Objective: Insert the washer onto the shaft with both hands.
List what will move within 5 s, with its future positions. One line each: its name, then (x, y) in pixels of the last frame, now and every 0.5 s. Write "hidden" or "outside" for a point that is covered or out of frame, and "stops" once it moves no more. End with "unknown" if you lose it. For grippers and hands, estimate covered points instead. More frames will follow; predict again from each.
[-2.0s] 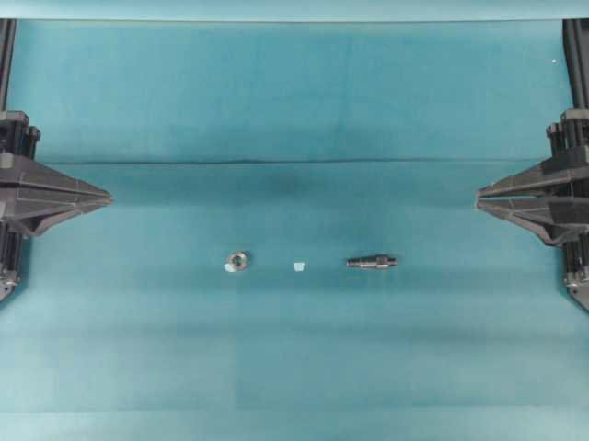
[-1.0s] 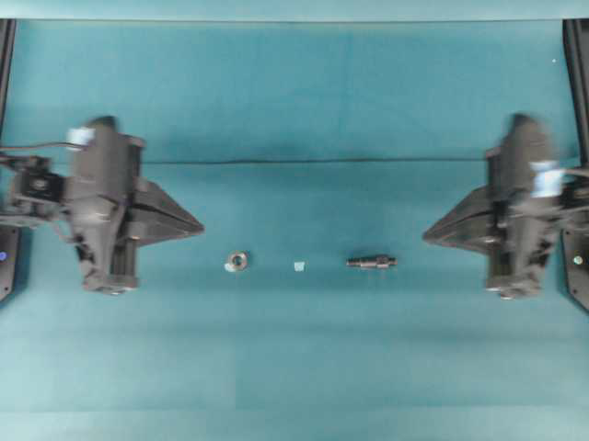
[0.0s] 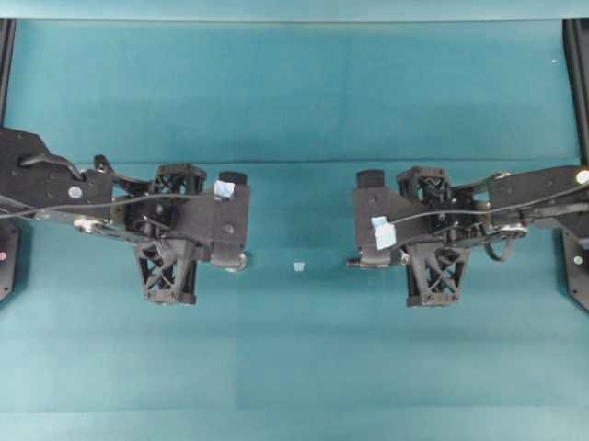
robot's left gripper: (220, 251) (230, 252) (238, 255) (242, 258) stops

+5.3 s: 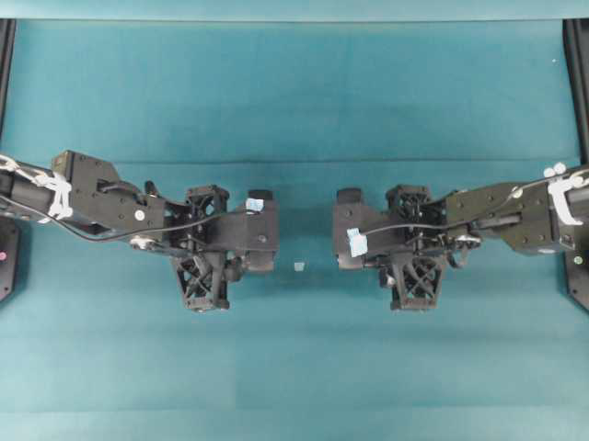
metal washer: (237, 261) (237, 261) (237, 261) (237, 261) (237, 261) (236, 261) (242, 259) (251, 256) (260, 256) (270, 258) (280, 260)
dark metal shaft: (372, 262) (372, 264) (372, 263) (372, 257) (372, 256) (374, 254) (370, 255) (363, 259) (357, 263) (350, 268) (344, 271)
robot's left gripper: (238, 262) (236, 262) (237, 266) (237, 266) (237, 266) (237, 266) (240, 263) (242, 255) (256, 255) (261, 258) (269, 259)
robot's right gripper: (387, 258) (387, 259) (388, 256) (391, 250) (392, 249) (391, 249) (389, 243) (387, 250) (377, 259) (374, 264) (367, 270)

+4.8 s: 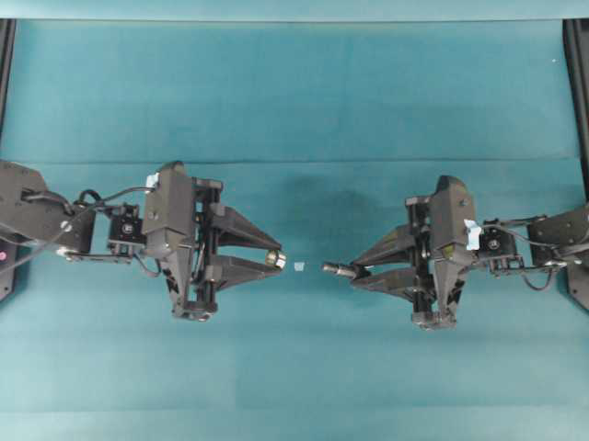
metal washer: (275, 259) (285, 262) (296, 264) (304, 267) (310, 270) (314, 273) (318, 274) (322, 275) (325, 276) stops
dark metal shaft: (347, 271) (341, 271) (336, 271) (330, 273) (326, 275) stops
robot's left gripper: (265, 258) (279, 261) (290, 263) (295, 267) (299, 271) (306, 273) (307, 274) (311, 275) (316, 275) (317, 277) (322, 278)
robot's right gripper: (371, 269) (366, 270) (363, 271) (358, 272) (356, 274) (354, 274) (354, 274) (353, 274) (347, 273) stops

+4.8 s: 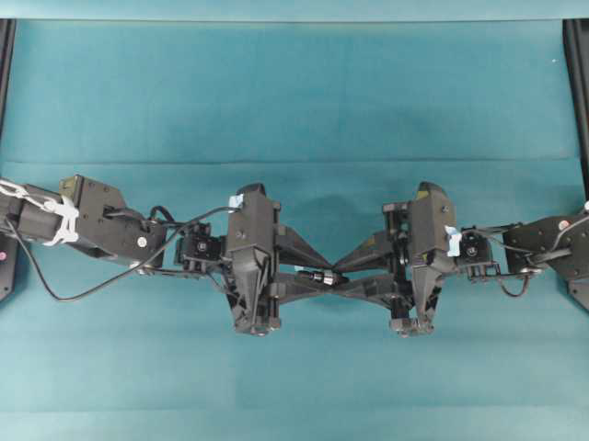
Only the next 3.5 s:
robot's left gripper: (320, 277) (323, 275) (309, 271) (248, 262) (237, 260) stops

